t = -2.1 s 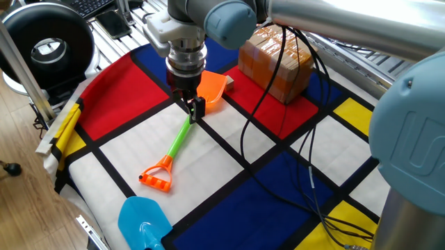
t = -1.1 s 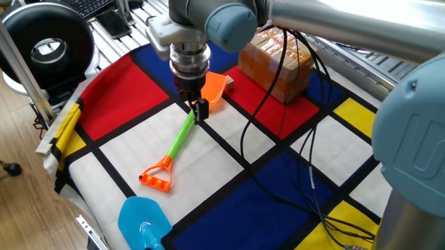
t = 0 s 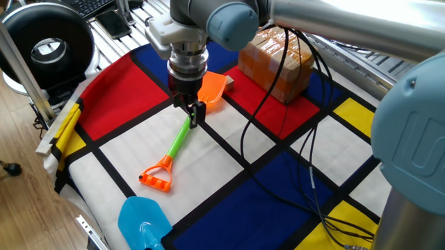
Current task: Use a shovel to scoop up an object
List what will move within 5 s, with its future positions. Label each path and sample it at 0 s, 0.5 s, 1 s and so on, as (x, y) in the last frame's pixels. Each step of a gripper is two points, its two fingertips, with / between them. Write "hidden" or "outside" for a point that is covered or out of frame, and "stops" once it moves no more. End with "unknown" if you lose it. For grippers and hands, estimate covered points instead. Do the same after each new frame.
gripper: (192, 127)/(179, 108) (195, 126)/(179, 108) (198, 128)/(180, 112) (198, 131)/(179, 115) (194, 134)/(175, 118) (193, 135)/(174, 121) (191, 138)/(174, 125) (192, 140)/(175, 128) (191, 138)/(182, 132) (191, 136)/(186, 133) (188, 130)/(184, 126)

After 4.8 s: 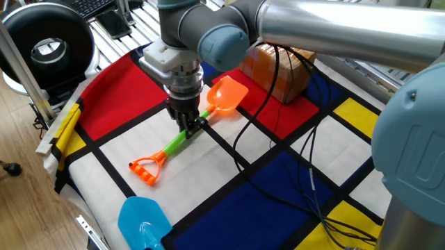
orange toy shovel with green shaft: (190, 129) (185, 122) (184, 117) (185, 116) (180, 112) (175, 108) (172, 106) (172, 106) (172, 106) (161, 107) (153, 109)
gripper: (191, 136)/(186, 133) (189, 130)/(184, 126) (182, 127)/(178, 123) (183, 124)/(179, 119) (181, 122)/(178, 117) (177, 119)/(174, 114) (169, 115)/(166, 110) (158, 115)/(155, 110) (155, 116)/(153, 111) (160, 115)/(157, 110) (155, 115)/(152, 110)

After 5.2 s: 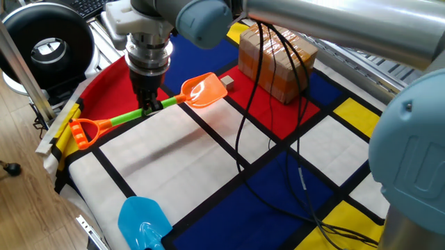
orange toy shovel with green shaft: (149, 110) (149, 110) (147, 112) (147, 113) (149, 113) (149, 113) (146, 114) (140, 116) stops
gripper: (147, 118)/(144, 112) (145, 120)/(143, 114) (144, 121)/(141, 115) (144, 121)/(141, 116) (149, 120)/(147, 115) (152, 120)/(149, 114) (145, 122)/(142, 116) (138, 123)/(135, 118) (138, 123)/(135, 118) (138, 123)/(135, 118) (143, 123)/(140, 118)

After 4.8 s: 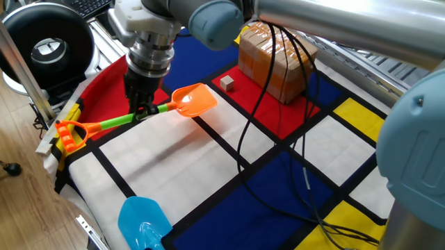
orange toy shovel with green shaft: (138, 116) (140, 116) (145, 117) (148, 115) (161, 115) stops
gripper: (137, 123)/(134, 118) (138, 123)/(135, 118) (138, 123)/(135, 118) (146, 123)/(142, 119) (148, 122)/(145, 117) (149, 121)/(145, 116) (159, 122)/(155, 117) (164, 121)/(161, 117) stops

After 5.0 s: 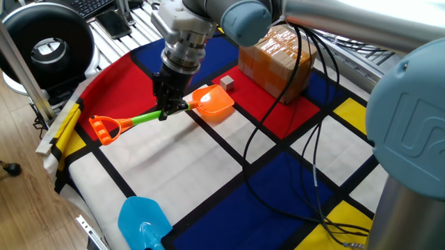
orange toy shovel with green shaft: (163, 113) (163, 113) (163, 113) (163, 112) (162, 106) (162, 101) (161, 99) (162, 99) (164, 99) (168, 99) (170, 99)
small wooden cube: (227, 83) (227, 83) (227, 83) (227, 83) (230, 82) (233, 81) stops
gripper: (164, 117)/(160, 112) (166, 115)/(162, 110) (167, 111)/(165, 107) (168, 111)/(165, 106) (166, 109)/(163, 104) (162, 106)/(159, 101) (161, 105)/(157, 101) (162, 105)/(159, 100) (163, 105)/(160, 101) (168, 106)/(165, 101) (169, 105)/(166, 101)

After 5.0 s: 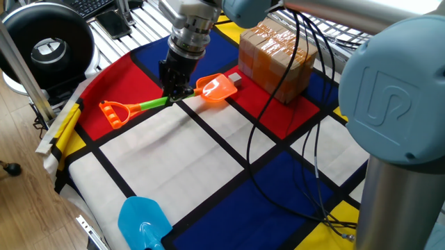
orange toy shovel with green shaft: (170, 99) (170, 99) (172, 98) (171, 97) (171, 97) (169, 96) (168, 95) (168, 95) (165, 89) (162, 86) (163, 83)
gripper: (169, 106)/(165, 101) (169, 105)/(166, 100) (170, 104)/(167, 99) (171, 104)/(168, 99) (168, 103)/(166, 98) (166, 102)/(163, 97) (166, 102)/(164, 97) (166, 97)/(163, 92) (162, 94)/(159, 89) (163, 91)/(160, 87) (163, 90)/(160, 85)

